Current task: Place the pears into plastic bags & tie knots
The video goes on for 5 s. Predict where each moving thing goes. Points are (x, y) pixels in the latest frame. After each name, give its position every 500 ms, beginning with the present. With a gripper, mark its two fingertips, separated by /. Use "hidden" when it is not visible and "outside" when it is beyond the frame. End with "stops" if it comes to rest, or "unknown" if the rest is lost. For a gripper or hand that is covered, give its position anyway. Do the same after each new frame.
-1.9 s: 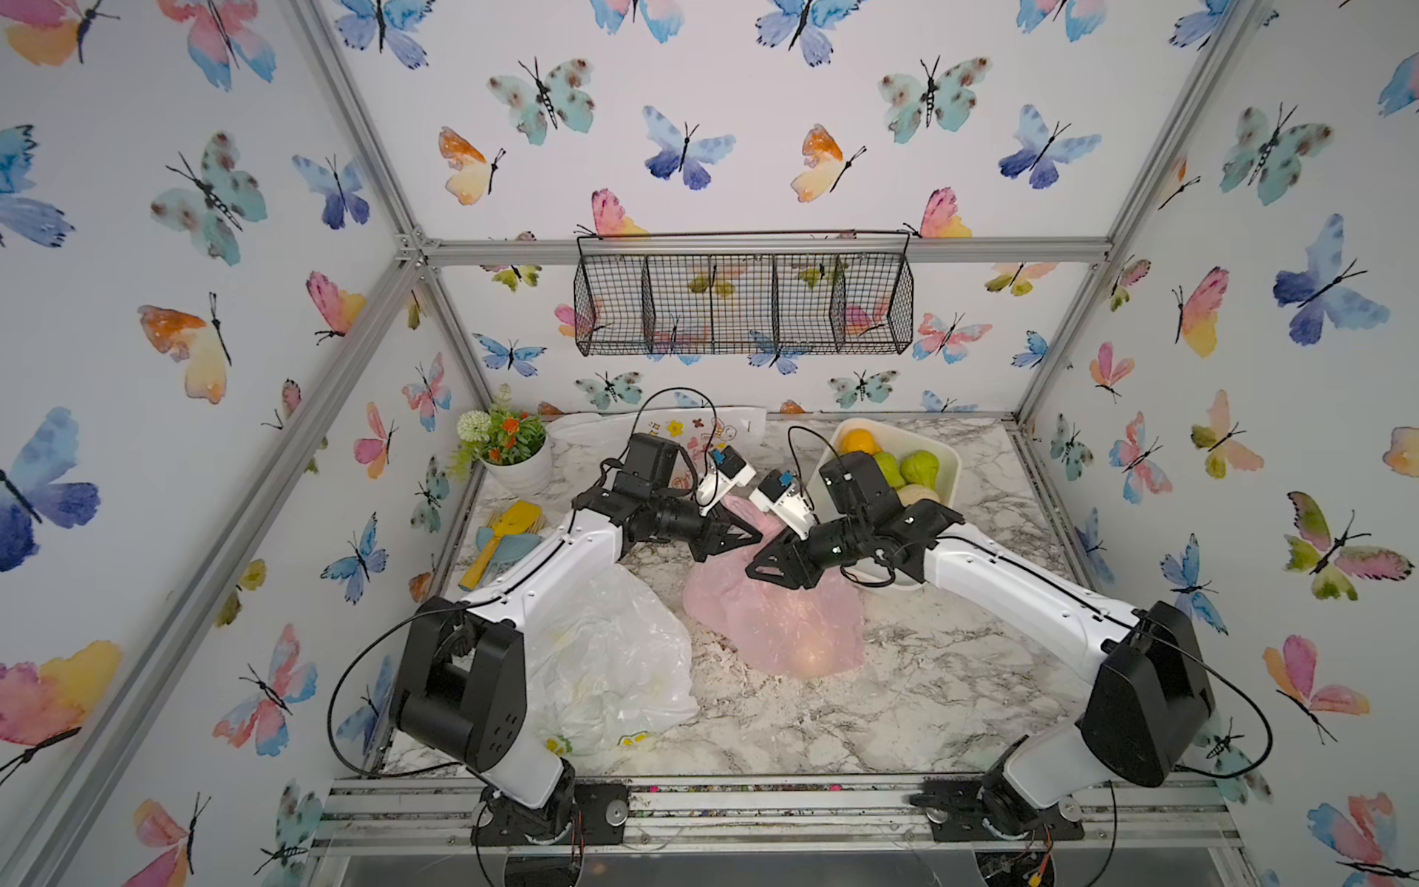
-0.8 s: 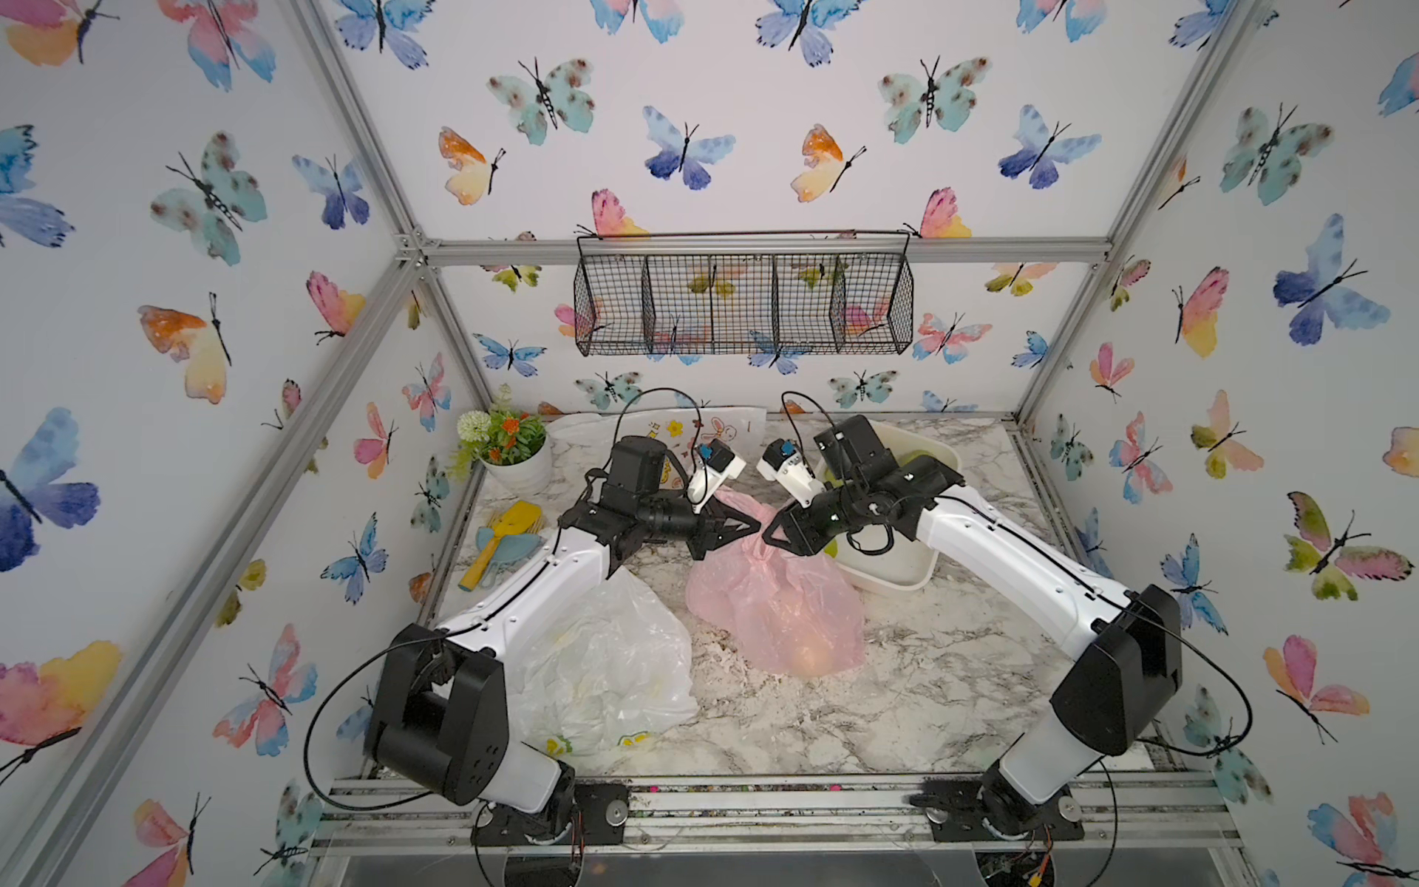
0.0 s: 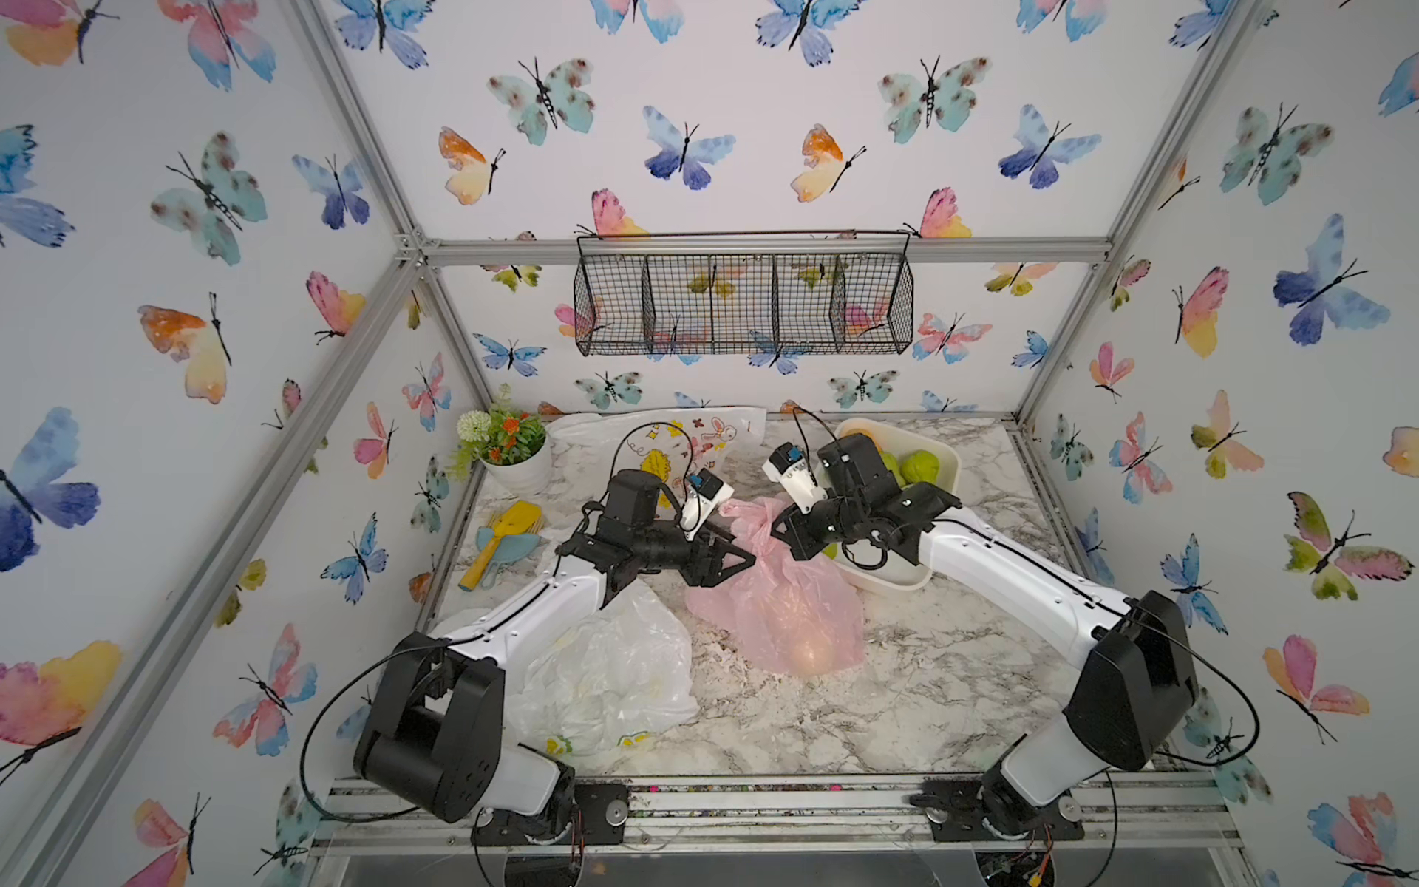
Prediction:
pink plastic bag: (774, 592) (762, 575) (747, 586) (735, 594) stops
robot's left gripper: (738, 543)/(753, 559) (747, 561)/(748, 562) (769, 589)/(769, 591) (739, 562)/(751, 582) (686, 493)/(702, 507) (744, 555)/(756, 568) (718, 537)/(731, 550) (727, 511)/(732, 513) (737, 529)/(748, 532) (739, 519)/(745, 520) (738, 519)/(739, 519)
robot's right gripper: (768, 528)/(769, 527) (753, 504)/(754, 504) (742, 500)/(743, 500) (737, 504)/(737, 504) (734, 511)/(734, 511) (724, 499)/(725, 498) (733, 502)/(733, 502) (732, 507)/(732, 506) (731, 510)/(731, 509) (731, 510)/(731, 509) (734, 512)/(737, 498)

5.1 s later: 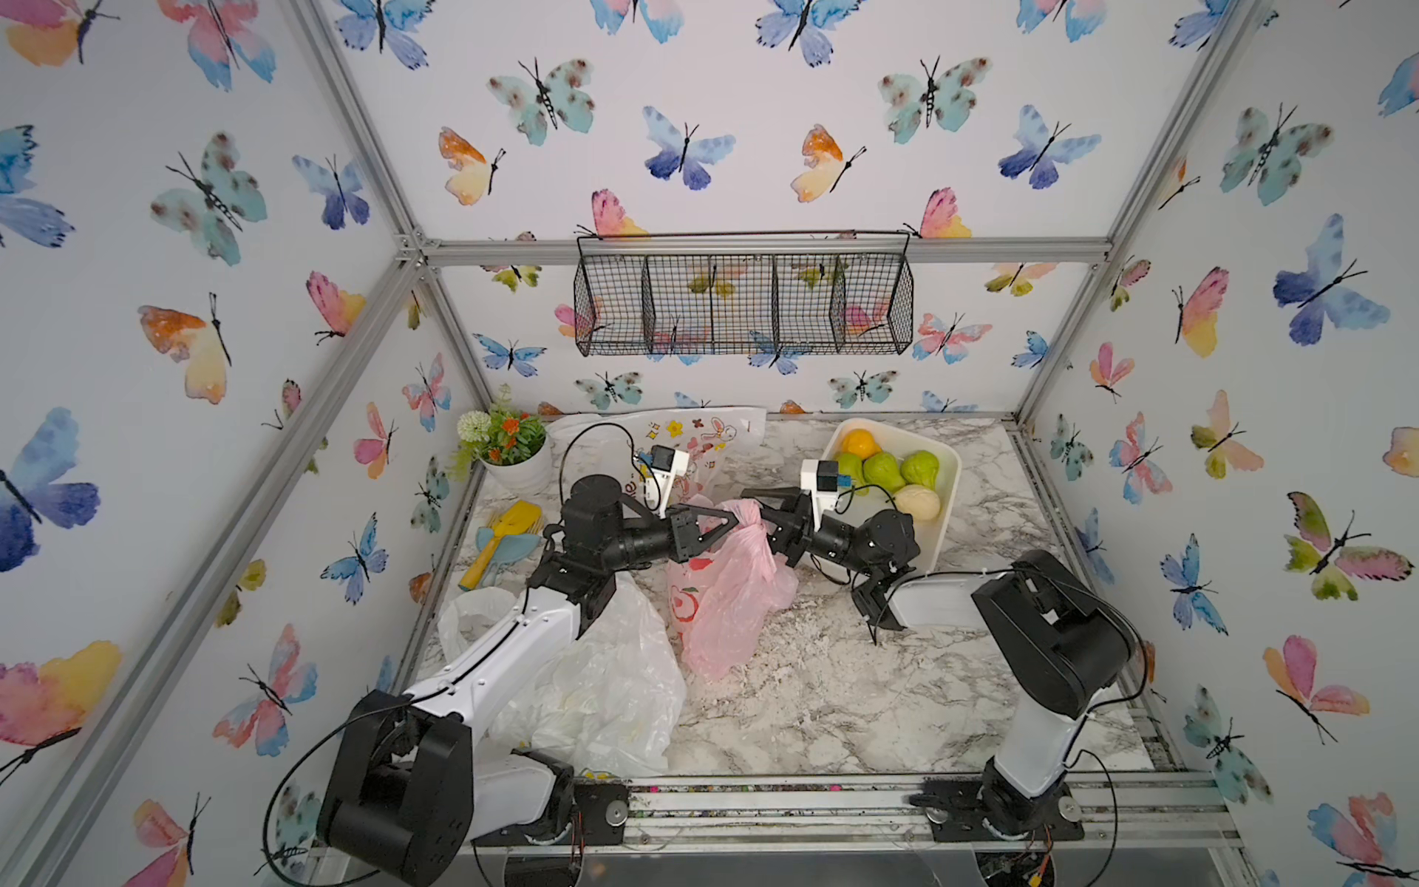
pink plastic bag: (732, 588) (723, 579) (723, 579) (721, 579) (717, 578) (721, 579) (735, 587) (753, 597) stops
robot's left gripper: (734, 516)/(735, 516) (714, 502)/(715, 502) (714, 502)/(715, 502) (713, 505)/(715, 505) (718, 506)/(719, 506) (719, 505)/(720, 505) (695, 496)/(697, 497) (660, 551)/(661, 551) (644, 559)/(646, 559) (643, 498)/(670, 500) (721, 541)/(762, 564)
robot's right gripper: (736, 516)/(741, 500) (760, 501)/(774, 494) (736, 540)/(751, 532) (735, 549)/(751, 542) (726, 548)/(743, 543) (725, 539)/(733, 537) (785, 535)/(785, 535) (859, 561)/(860, 561) (865, 574)/(866, 574) (891, 538)/(921, 549) (926, 537)/(954, 556)

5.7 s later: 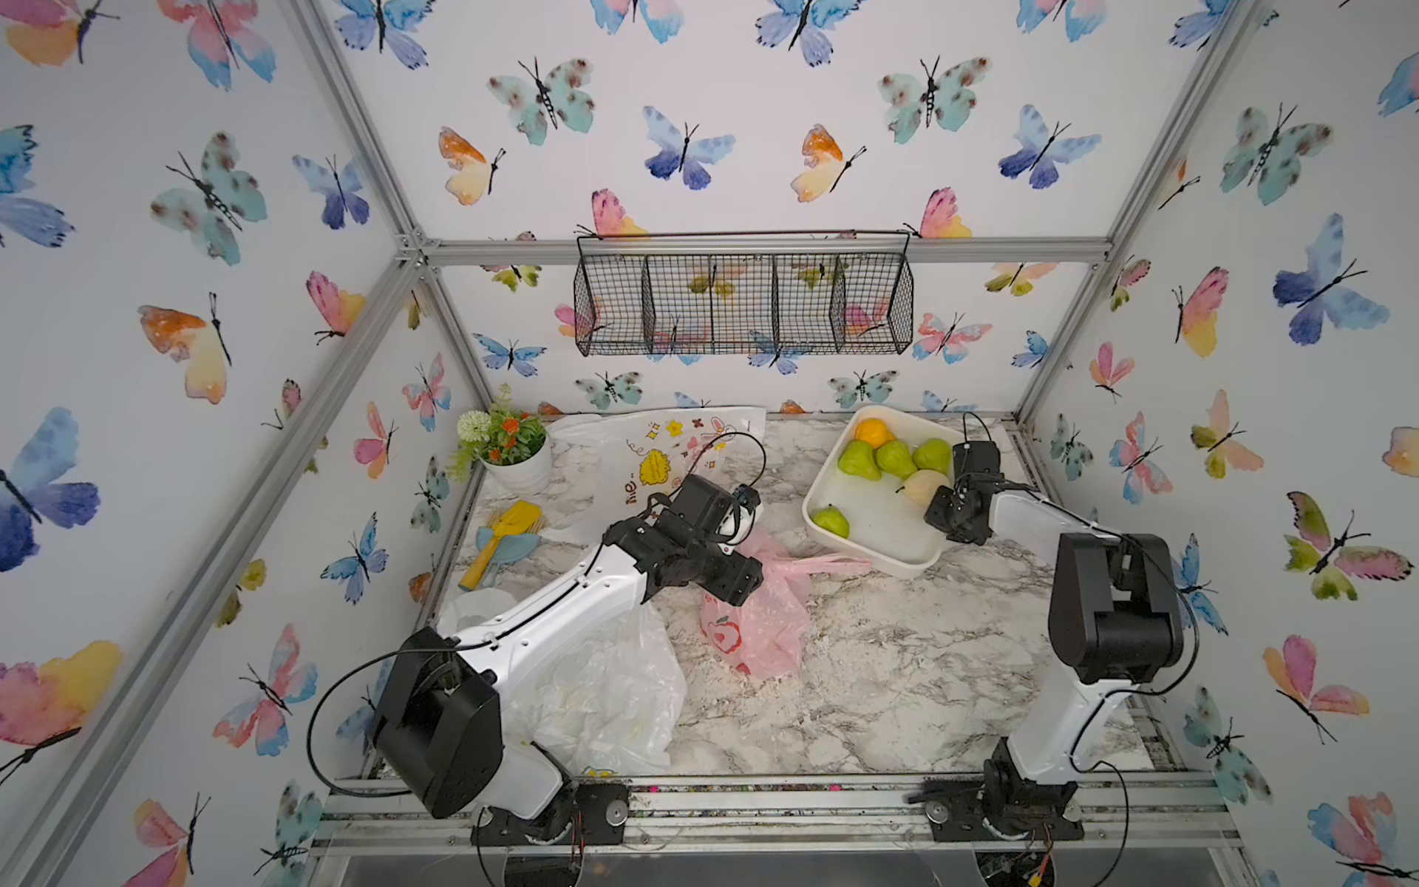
pink plastic bag: (760, 608) (760, 614) (760, 619) (822, 623) (884, 627) (940, 638) (978, 668) stops
white plastic bag: (576, 672) (576, 672) (576, 672) (576, 672) (576, 672) (576, 672) (576, 672) (576, 672) (584, 665) (694, 567) (739, 520)
robot's left gripper: (725, 560)/(762, 583) (736, 564)/(774, 591) (736, 578)/(772, 603) (721, 559)/(766, 590) (768, 599)/(770, 601) (940, 604)/(943, 607) (885, 550)/(917, 576) (559, 473)/(598, 465) (506, 483)/(548, 467) (599, 438)/(642, 428) (639, 484)/(674, 460)
robot's right gripper: (946, 515)/(950, 517) (952, 483)/(956, 485) (943, 467)/(961, 473) (941, 464)/(966, 475) (939, 455)/(964, 465) (984, 377)/(1014, 390) (953, 414)/(981, 426) (683, 539)/(717, 528) (611, 613)/(624, 606) (755, 499)/(755, 499) (799, 491)/(800, 491)

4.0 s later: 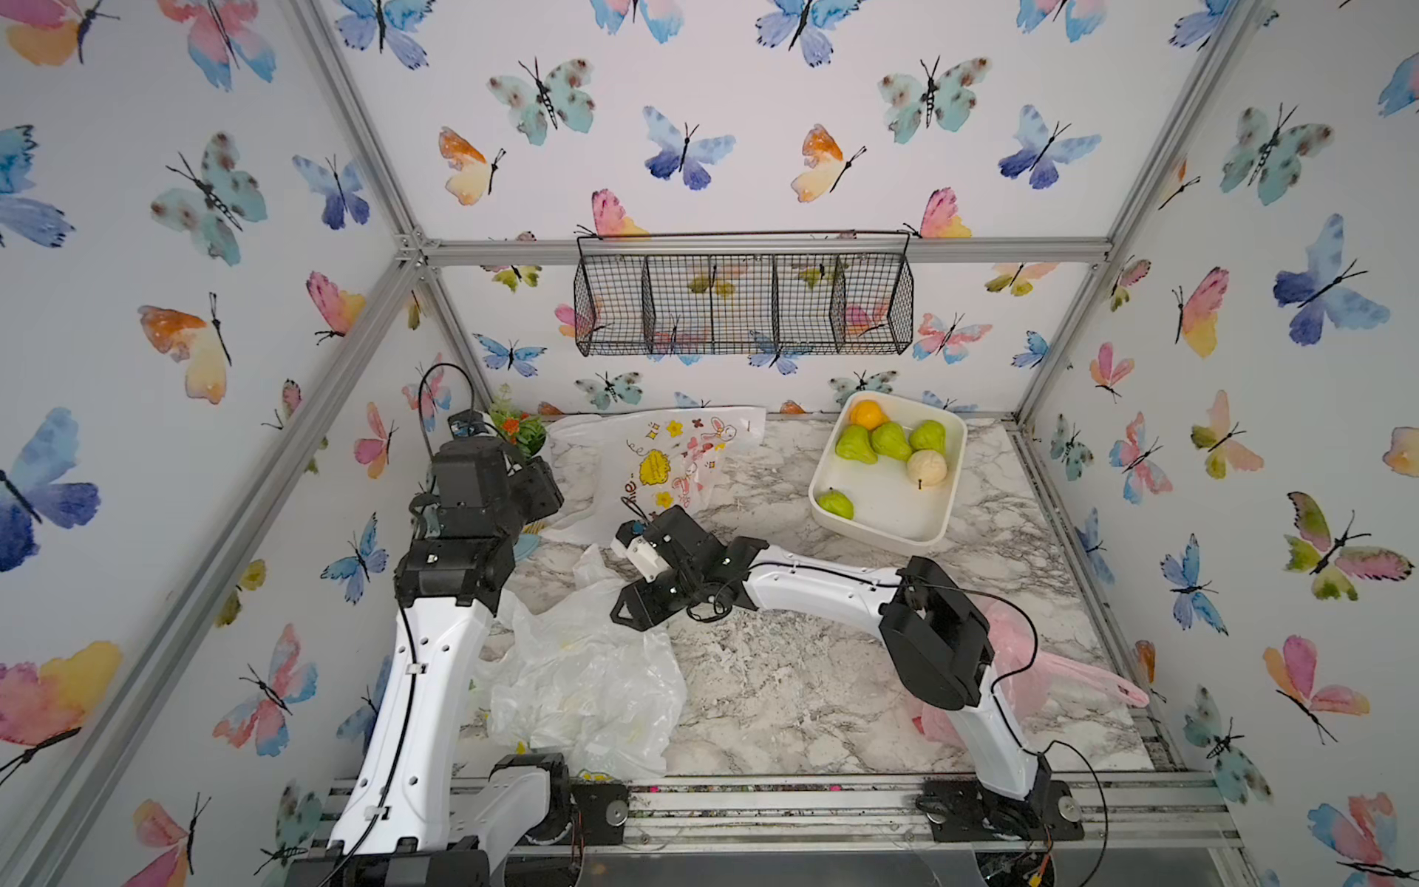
white plastic bag: (576, 672) (687, 574) (739, 521) (740, 513) (737, 515) (744, 525) (755, 539) (755, 545) (753, 543) (755, 551) (747, 563)
robot's left gripper: (507, 484)/(548, 468) (595, 438)/(639, 428) (635, 481)/(670, 458) (660, 436)/(695, 414) (685, 418)/(688, 417) (704, 412)/(706, 412) (722, 424)/(724, 425) (725, 452)/(726, 453) (735, 451)/(736, 452) (747, 462)/(749, 463) (760, 469)/(761, 470)
robot's right gripper: (608, 615)/(625, 605) (747, 500)/(748, 500) (800, 491)/(800, 491) (776, 509)/(778, 508) (761, 524)/(780, 520) (832, 483)/(861, 485) (882, 449)/(913, 464) (820, 486)/(854, 495) (825, 491)/(853, 497) (824, 422)/(853, 425) (753, 560)/(779, 568)

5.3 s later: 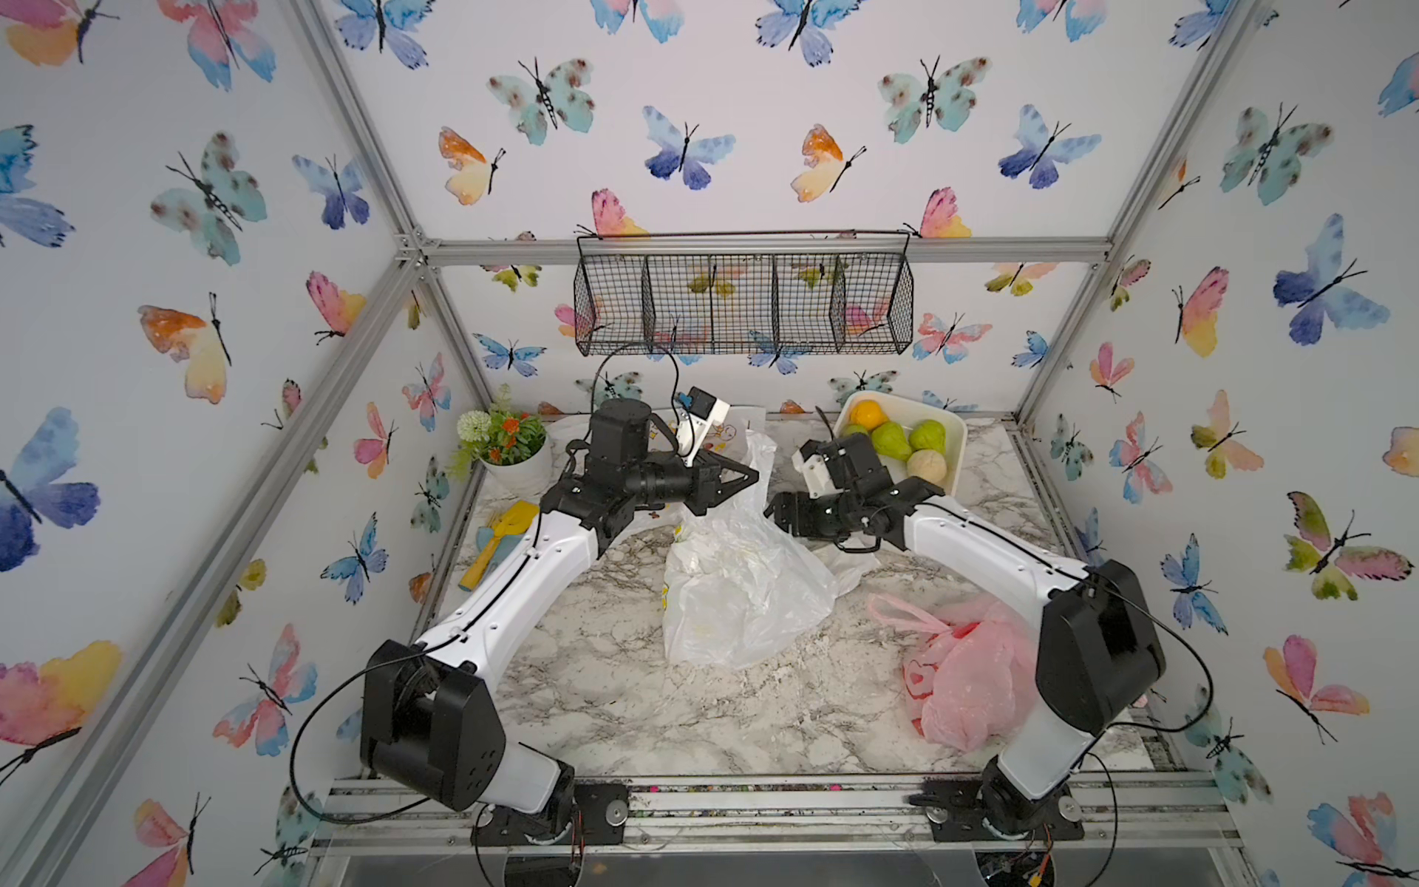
white tray: (887, 472) (889, 472) (891, 473) (894, 475) (894, 475) (894, 475) (894, 475) (894, 477) (905, 479) (916, 481) (918, 481)
robot's right gripper: (761, 517)/(797, 521) (897, 438)/(938, 449) (905, 448)/(947, 453) (906, 460)/(940, 466) (756, 502)/(780, 502) (736, 562)/(766, 563) (854, 446)/(892, 456) (842, 423)/(880, 431) (842, 423)/(874, 433) (873, 424)/(905, 438) (863, 438)/(893, 450)

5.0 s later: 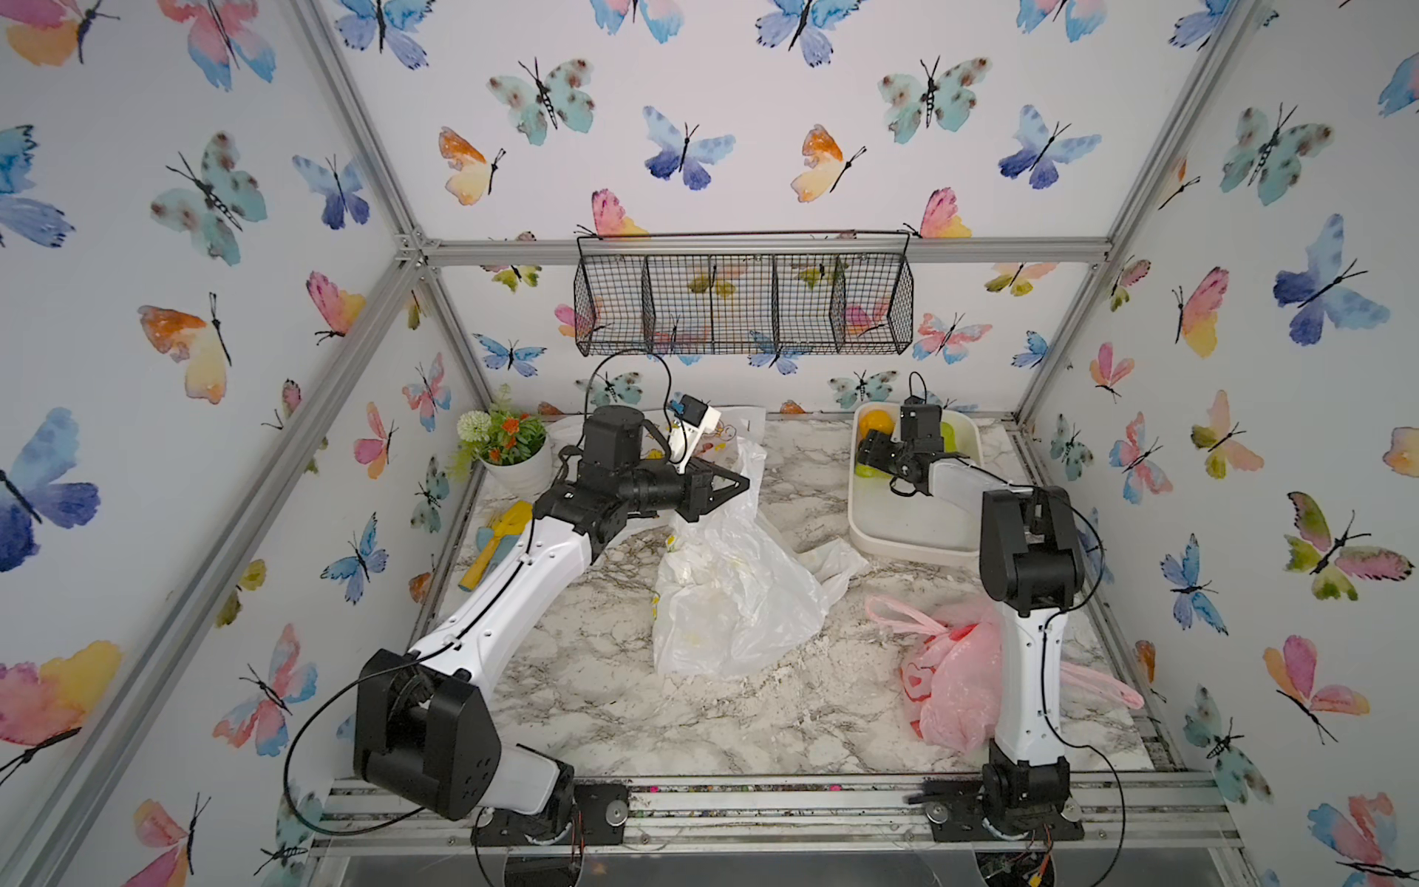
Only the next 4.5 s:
white plastic bag: (738, 577) (738, 577) (738, 577) (738, 578) (736, 583) (734, 588) (748, 528) (764, 475) (777, 469) (753, 520)
green pear: (876, 461) (879, 472) (850, 475) hidden hidden hidden hidden (782, 489) (803, 478) hidden
robot's left gripper: (747, 483)/(749, 483) (748, 483)/(750, 484) (748, 484)/(749, 484) (749, 479)/(750, 480) (740, 491)/(741, 492) (740, 498)/(741, 499) (683, 431)/(685, 433) (696, 452)/(698, 453) (700, 485)/(701, 485) (723, 427)/(724, 428)
robot's right gripper: (862, 438)/(892, 450) (864, 446)/(888, 455) (858, 446)/(878, 453) (728, 561)/(753, 561) (809, 518)/(857, 525) (831, 568)/(862, 576) (838, 427)/(838, 427) (848, 383)/(848, 383) (833, 362)/(834, 362) (837, 427)/(838, 427)

